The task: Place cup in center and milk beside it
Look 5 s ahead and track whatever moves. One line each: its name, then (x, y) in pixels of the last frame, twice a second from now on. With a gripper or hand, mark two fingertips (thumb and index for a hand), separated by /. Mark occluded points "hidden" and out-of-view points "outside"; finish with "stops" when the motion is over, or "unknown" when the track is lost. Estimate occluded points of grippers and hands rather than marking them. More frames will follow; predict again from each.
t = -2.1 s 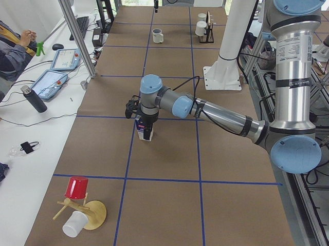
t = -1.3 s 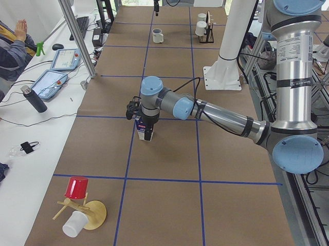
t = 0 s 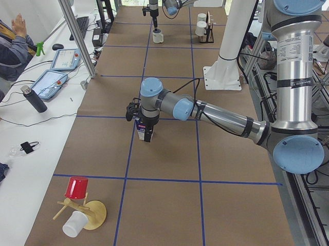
white mug: (158, 36) (157, 36) (156, 36) (154, 45) (151, 54) (148, 63) (147, 67) (146, 70) hidden hidden hidden
hand on the right: (18, 20)/(20, 14) (18, 20)/(20, 14) (18, 21)/(20, 15) (19, 21)/(21, 16) (19, 21)/(21, 16) (20, 22)/(22, 17) (20, 22)/(22, 17) (20, 22)/(22, 18) (20, 22)/(22, 18) stops
robot's left gripper: (148, 141)/(151, 127) (148, 141)/(151, 126) (148, 140)/(151, 126) (148, 140)/(151, 126) (147, 141)/(151, 126) (148, 141)/(151, 127) (148, 140)/(151, 126) (148, 140)/(151, 126) (149, 140)/(152, 125) (144, 133)/(148, 119) (139, 121)/(142, 107)
robot's right gripper: (156, 31)/(155, 26) (156, 33)/(156, 29) (155, 32)/(155, 31) (150, 33)/(150, 33) (147, 49)/(147, 49) (147, 59)/(147, 59) (146, 63)/(146, 63) (144, 64)/(144, 64) (143, 65)/(143, 64) (141, 63)/(140, 58) (141, 35)/(141, 31)

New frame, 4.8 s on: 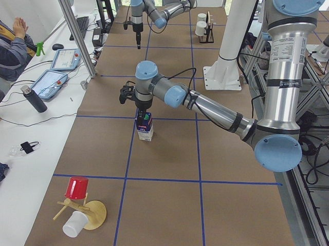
blue and white milk carton: (145, 127) (145, 127) (145, 127) (145, 127) (145, 127) (145, 127) (143, 120) (139, 108) (136, 97) (133, 84) (131, 72)
hand on the left: (14, 22)/(18, 18) (19, 24)/(23, 19) (22, 25)/(26, 21) (23, 26)/(29, 22) (22, 25)/(27, 22) (20, 25)/(24, 22) (19, 25)/(23, 22) (19, 25)/(24, 22) stops
hand on the right: (20, 23)/(23, 19) (23, 23)/(26, 19) (25, 25)/(29, 21) (27, 27)/(31, 24) (26, 26)/(29, 23) (24, 25)/(27, 21) (23, 24)/(26, 20) (24, 24)/(27, 19) (24, 24)/(27, 19) (25, 24)/(28, 20) (25, 25)/(29, 21)
robot's left gripper: (140, 125)/(143, 111) (138, 120)/(141, 107) (139, 122)/(141, 109) (139, 123)/(143, 111) (139, 126)/(143, 114) (141, 126)/(144, 114) (141, 127)/(145, 116) (142, 123)/(144, 115) (135, 98)/(137, 91) (130, 74)/(130, 68) (129, 68)/(129, 63)
robot's right gripper: (139, 48)/(139, 44) (146, 22)/(146, 18) (154, 11)/(153, 6) (156, 10)/(155, 6) (156, 10)/(155, 6) (156, 10)/(155, 6) (156, 10)/(155, 6) (156, 10)/(155, 6) (156, 10)/(155, 6) (158, 10)/(157, 5) (159, 9)/(158, 5)

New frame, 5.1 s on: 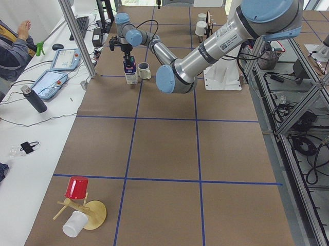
hand on the left: (21, 25)/(27, 21) (20, 24)/(25, 20) (19, 24)/(23, 18) (18, 24)/(23, 19) (19, 27)/(24, 23) (18, 26)/(21, 22) (17, 26)/(22, 22) (18, 27)/(23, 23) (16, 26)/(21, 22) stops
robot's left gripper: (129, 68)/(129, 63) (130, 69)/(130, 63) (130, 68)/(130, 59) (133, 73)/(133, 63) (141, 97)/(142, 86) (144, 128)/(149, 116) (142, 135)/(147, 121) (141, 132)/(144, 118) (140, 133)/(142, 119) stops

